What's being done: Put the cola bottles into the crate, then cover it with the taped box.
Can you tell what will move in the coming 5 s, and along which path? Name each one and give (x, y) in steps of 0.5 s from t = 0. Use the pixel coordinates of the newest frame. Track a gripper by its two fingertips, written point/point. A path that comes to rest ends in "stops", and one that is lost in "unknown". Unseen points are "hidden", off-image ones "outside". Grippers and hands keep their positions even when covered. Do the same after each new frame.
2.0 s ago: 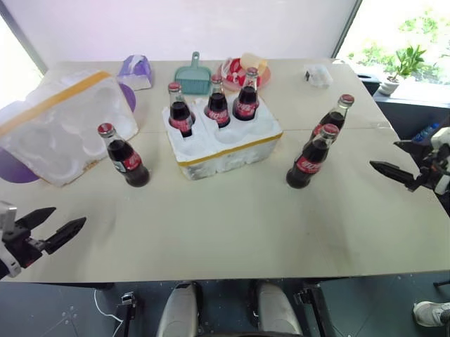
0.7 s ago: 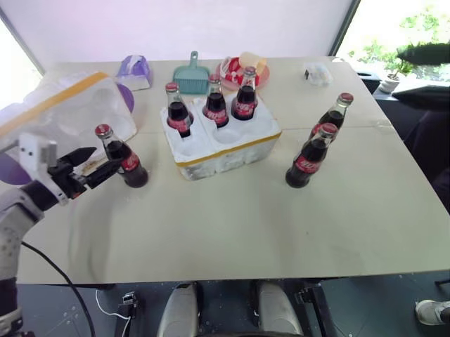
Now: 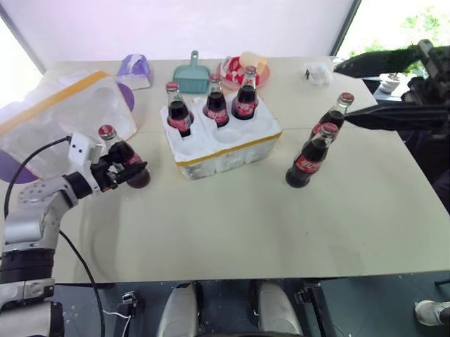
glass cola bottle: (127, 159) (137, 107) (187, 117) (192, 126) (196, 132) (198, 134) (196, 134) (192, 135) (190, 134) (194, 133) (194, 133)
glass cola bottle: (310, 158) (318, 159) (315, 159) (316, 159) (316, 159) (316, 159) (305, 139) (275, 89) (237, 107) (233, 120) (233, 121)
glass cola bottle: (329, 126) (338, 127) (336, 126) (336, 127) (336, 128) (336, 128) (334, 128) stops
white foam box with yellow tape: (62, 126) (70, 122) (65, 122) (68, 122) (71, 123) (72, 123) (70, 123) (64, 125) (60, 124) (64, 123) (65, 123)
left gripper: (125, 150)/(147, 164) (144, 110)/(169, 126) (191, 114)/(209, 132) (191, 134)/(205, 159) (189, 153)/(199, 184) (193, 157)/(204, 189) (197, 152)/(210, 185) (195, 147)/(210, 179) (191, 143)/(207, 174) (193, 140)/(210, 171) (198, 138)/(213, 168)
right gripper: (344, 117)/(333, 70) (324, 131)/(321, 87) (314, 133)/(318, 93) (314, 150)/(327, 122) (317, 171)/(338, 156) (312, 172)/(340, 163) (284, 148)/(312, 137) (248, 107)/(273, 91) (220, 126)/(238, 110) (243, 124)/(265, 108) (291, 132)/(317, 123)

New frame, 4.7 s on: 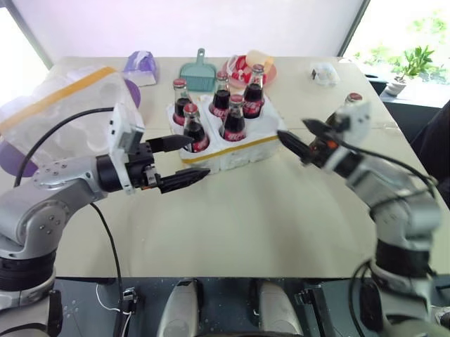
glass cola bottle: (336, 126) (331, 126) (324, 115) (309, 87) (273, 90) (262, 112) (264, 114) (265, 114) stops
white foam box with yellow tape: (65, 123) (65, 123) (61, 124) (59, 125) (61, 124) (61, 124) (63, 123) (64, 121) (66, 118) (104, 98) (160, 65)
left gripper: (194, 140)/(210, 170) (200, 137)/(215, 167) (202, 136)/(217, 166) (200, 135)/(215, 165) (198, 135)/(214, 165) (130, 135)/(149, 164) outside outside (44, 137)/(51, 158) (73, 114)/(81, 134) (119, 77)/(125, 95)
right gripper: (276, 132)/(302, 120) (301, 132)/(327, 125) (304, 118)/(331, 111) (285, 84)/(313, 77) (250, 94)/(274, 83) (266, 102)/(286, 84) (302, 87)/(314, 58) (318, 92)/(326, 58) (324, 105)/(334, 70) (326, 113)/(339, 81) (330, 122)/(344, 94)

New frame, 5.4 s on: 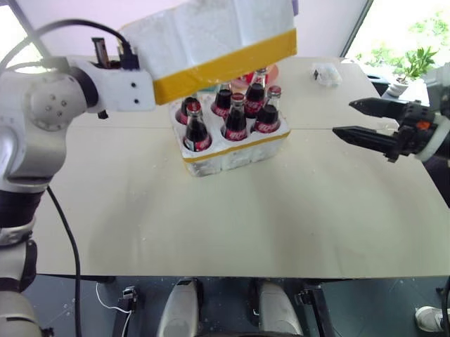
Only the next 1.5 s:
white foam box with yellow tape: (204, 39) (216, 64) (224, 87) (226, 100)
left gripper: (156, 46)/(160, 65) (168, 66)/(171, 85) (174, 85)/(176, 104) (160, 104)/(167, 125)

